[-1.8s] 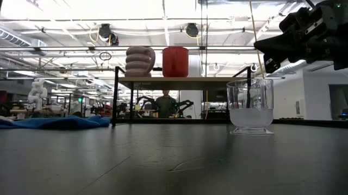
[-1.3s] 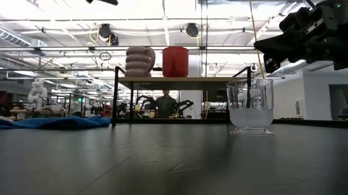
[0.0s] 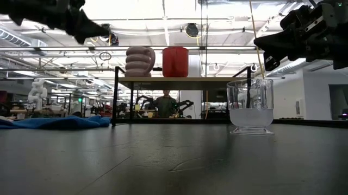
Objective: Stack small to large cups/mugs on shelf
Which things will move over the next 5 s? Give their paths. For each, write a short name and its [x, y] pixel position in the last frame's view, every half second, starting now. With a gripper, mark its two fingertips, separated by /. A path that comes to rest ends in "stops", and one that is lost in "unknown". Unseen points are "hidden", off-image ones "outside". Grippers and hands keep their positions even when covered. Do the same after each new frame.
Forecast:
left gripper: [109, 34]/[82, 43] [104, 48]/[78, 62] [101, 59]/[77, 71] [100, 69]/[74, 77] [98, 81]/[71, 84] [97, 82]/[71, 87] stops
right gripper: [254, 41]/[268, 70] [254, 41]/[268, 69] [254, 41]/[268, 69] [254, 44]/[268, 70] [254, 44]/[268, 71] [254, 44]/[268, 72] [254, 41]/[267, 69] [252, 42]/[265, 67] [248, 43]/[258, 63] [244, 44]/[252, 61] [236, 44]/[246, 59]

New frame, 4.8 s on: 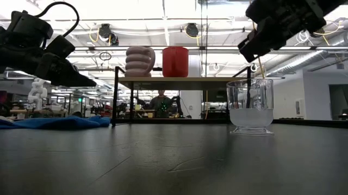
right gripper: [239, 46]/[249, 62] [233, 40]/[242, 55] [228, 42]/[240, 58] [228, 47]/[241, 64] [228, 48]/[242, 63] [230, 51]/[243, 68] [232, 55]/[243, 75] [232, 59]/[242, 82] [231, 62]/[243, 85] [231, 65]/[244, 89] [230, 66]/[243, 91]

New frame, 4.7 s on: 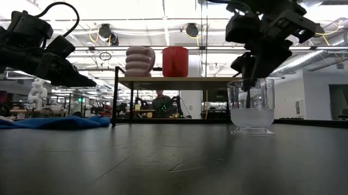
clear glass mug: [252, 106] [252, 106] [252, 106] [259, 106] [254, 77] [258, 58] [265, 44] [272, 31] [282, 43] [282, 44] [279, 58]
right gripper: [231, 66]/[245, 91] [230, 67]/[242, 91] [231, 69]/[241, 94] [230, 69]/[242, 93] [232, 51]/[238, 69] [244, 38]/[248, 52] [257, 29]/[262, 41] [270, 19]/[276, 29] [283, 31]/[290, 43] [286, 37]/[294, 50] [286, 52]/[294, 63]

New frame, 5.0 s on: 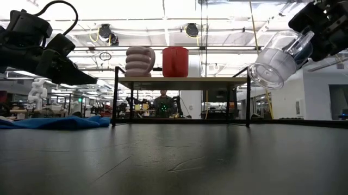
clear glass mug: [279, 58] [279, 63] [280, 64] [274, 55] [255, 34] [235, 34] [221, 36] [217, 43] [214, 50] [213, 55] [215, 58]
right gripper: [286, 52]/[294, 63] [286, 55]/[294, 65] [286, 56]/[294, 66] [281, 49]/[289, 62] [260, 33]/[275, 51] [239, 30]/[262, 42] [224, 32]/[252, 38] [219, 38]/[244, 40] [215, 46]/[231, 44] [215, 50]/[223, 47] [214, 52]/[220, 50]

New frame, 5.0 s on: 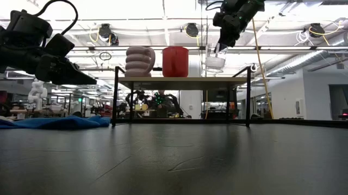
clear glass mug: [215, 58] [216, 58] [216, 58] [211, 63] stops
right gripper: [214, 52]/[220, 50] [213, 52]/[220, 50] [213, 52]/[220, 50] [208, 60]/[215, 56] [207, 61]/[214, 57] [207, 62]/[214, 58] [207, 61]/[214, 56] [207, 46]/[217, 43] [213, 33]/[230, 33] [232, 41]/[248, 45] [242, 48]/[261, 60]

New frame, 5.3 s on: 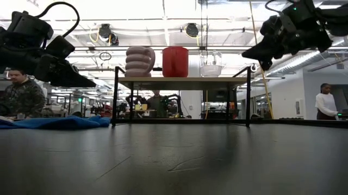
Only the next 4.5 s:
left gripper: [96, 85]/[70, 87] [96, 85]/[70, 87] [96, 85]/[70, 87] [96, 85]/[70, 87] [94, 76]/[74, 81] [89, 59]/[80, 69] [84, 51]/[76, 64] [79, 50]/[73, 59] [82, 53]/[74, 51] [85, 56]/[74, 43]
right gripper: [242, 55]/[265, 70] [244, 57]/[266, 73] [245, 59]/[267, 76] [253, 59]/[269, 76] [258, 58]/[271, 76] [263, 54]/[273, 74] [273, 48]/[277, 69] [278, 44]/[282, 65] [276, 41]/[282, 61] [273, 38]/[281, 56]

